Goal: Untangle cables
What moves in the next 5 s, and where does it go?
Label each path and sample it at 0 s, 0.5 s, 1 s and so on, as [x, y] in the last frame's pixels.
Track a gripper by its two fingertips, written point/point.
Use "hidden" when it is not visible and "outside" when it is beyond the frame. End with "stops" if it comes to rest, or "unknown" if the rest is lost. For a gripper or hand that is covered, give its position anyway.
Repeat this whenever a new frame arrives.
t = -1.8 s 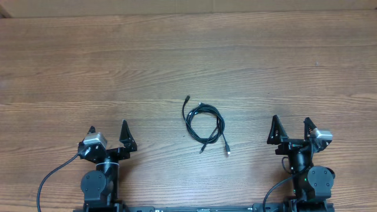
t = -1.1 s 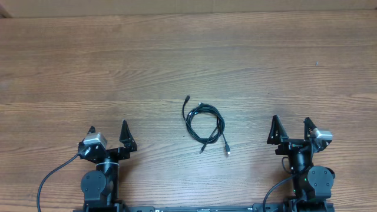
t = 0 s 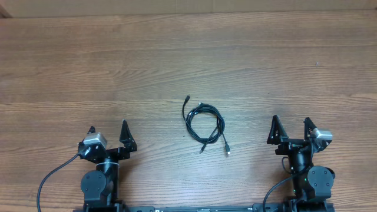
tangled black cables: [205, 124] [205, 124] [205, 124] [205, 124] [205, 124] [205, 123] [206, 120] [187, 85] [177, 95] [176, 89] [175, 86]
robot's left gripper: [95, 128]/[124, 122] [100, 126]/[129, 123] [96, 120]/[129, 119] [100, 97]/[134, 95] [155, 95]/[167, 95] [183, 119]/[194, 117] [189, 121]/[191, 121] [169, 86]/[169, 86] [159, 91]/[160, 91] [159, 87]/[160, 87] [158, 75]/[158, 75]
robot's right gripper: [276, 116]/[304, 118] [269, 119]/[296, 118] [276, 119]/[307, 115] [283, 96]/[317, 99] [275, 82]/[306, 90] [275, 83]/[303, 92] [274, 84]/[303, 93] [236, 77]/[255, 81] [194, 89]/[210, 86] [187, 93]/[191, 91] [180, 102]/[181, 102]

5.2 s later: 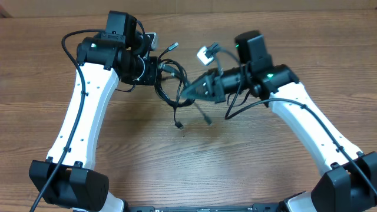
tangled black cables: [175, 85] [183, 82] [179, 87] [187, 91] [194, 95] [181, 56] [180, 52] [173, 57] [171, 56] stops
robot's left gripper: [158, 76]/[158, 76] [159, 78]/[159, 78] [158, 84]/[158, 84] [169, 91]/[169, 91] [176, 87]/[176, 87] [160, 53]/[160, 53] [158, 50]/[158, 50] [155, 57]/[155, 57] [150, 57]/[150, 57] stops
robot's right gripper: [185, 92]/[185, 92] [215, 71]/[227, 76] [191, 84]/[204, 77] [186, 79]/[201, 71] [210, 71]/[227, 74] [229, 72]/[247, 75] [202, 64]/[217, 65] [194, 69]/[206, 72] [194, 74]/[202, 76] [182, 83]/[185, 83] [185, 73]/[185, 73]

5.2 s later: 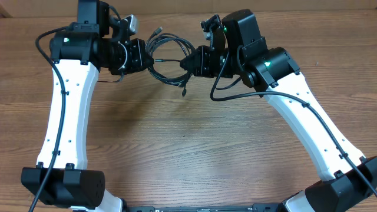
tangled black cables: [171, 60] [175, 67] [179, 73] [183, 78] [189, 72] [194, 70] [197, 71] [198, 71] [197, 72] [214, 78] [196, 70]
robot's left gripper: [153, 62]/[153, 62] [157, 64]/[157, 64] [166, 73]/[166, 73] [167, 71]/[168, 72] [153, 72]/[165, 71] [173, 84]/[182, 81] [180, 81]/[183, 80] [181, 78]/[181, 78] [164, 55]/[164, 54] [113, 47]/[113, 46] [143, 70]/[151, 69]
robot's right gripper: [183, 64]/[183, 64] [202, 66]/[220, 71] [195, 75]/[217, 67] [191, 73]/[191, 72] [198, 68]/[198, 68] [199, 68]/[199, 68] [199, 69]/[199, 69] [210, 75]/[210, 75] [214, 76]/[214, 76] [217, 79]/[217, 79] [201, 56]/[201, 56]

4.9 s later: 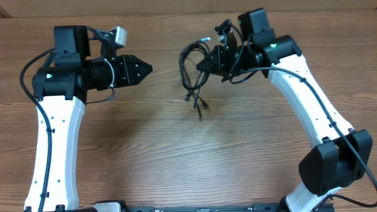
tangled black cables: [195, 72] [199, 65] [200, 64] [202, 62] [202, 57] [200, 49] [203, 47] [195, 57] [177, 73] [166, 90] [170, 91]
robot's left gripper: [145, 69]/[151, 68] [131, 68]/[147, 67] [164, 65]/[171, 77] [180, 49]/[190, 75] [168, 48]/[177, 72] [184, 33]/[192, 57] [199, 39]/[199, 40] [165, 42]/[165, 42] [158, 60]/[158, 60] [163, 85]/[163, 85] [167, 84]/[167, 84]
robot's right gripper: [199, 67]/[199, 67] [210, 53]/[210, 53] [208, 56]/[208, 56] [208, 56]/[208, 56] [207, 43]/[207, 43] [201, 38]/[201, 38] [201, 38]/[201, 38] [217, 31]/[215, 34] [213, 51]/[220, 56] [185, 71]/[193, 72] [171, 78]/[181, 79]

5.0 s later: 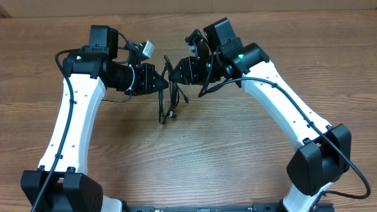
tangled black cables: [170, 91] [178, 87] [197, 84] [190, 86] [193, 86] [166, 98] [172, 94] [189, 95] [183, 95] [177, 97] [173, 98]
robot's left gripper: [167, 84]/[167, 84] [167, 84]/[167, 84] [148, 83]/[149, 83] [152, 85]/[153, 85] [149, 85]/[149, 85] [149, 85]/[149, 85] [164, 81]/[164, 81] [176, 79]/[176, 79] [171, 76]/[171, 76] [166, 75]/[166, 75] [167, 80]/[167, 80]
robot's right gripper: [172, 78]/[180, 79] [181, 78]/[181, 78] [240, 64]/[240, 64] [219, 67]/[219, 67] [235, 57]/[235, 57] [241, 60]/[255, 64] [208, 67]/[222, 67] [205, 73]/[219, 68] [190, 81]/[197, 77] [190, 72]/[203, 74] [193, 70]/[207, 73]

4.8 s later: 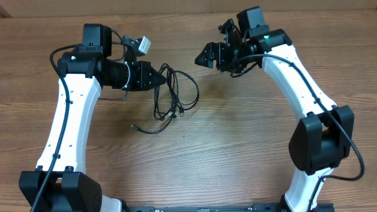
tangled black cables: [173, 98] [173, 98] [172, 98] [171, 98] [179, 83] [180, 77] [180, 84] [178, 91] [178, 90] stops
robot's left gripper: [165, 80]/[165, 80] [168, 80]/[168, 80] [166, 77]/[166, 77] [158, 83]/[158, 83] [121, 79]/[121, 79] [107, 85]/[107, 85] [101, 90]/[103, 89] [144, 75]/[162, 78] [190, 54]/[200, 62] [209, 50]/[215, 53] [185, 57]/[185, 57]
robot's right gripper: [197, 62]/[215, 67] [183, 79]/[191, 80] [174, 79]/[181, 81] [187, 82]/[187, 82] [226, 57]/[226, 57] [253, 69]/[254, 69] [232, 62]/[232, 62] [220, 50]/[220, 50] [213, 52]/[213, 52] [211, 53]/[211, 53] [245, 53]/[262, 57]

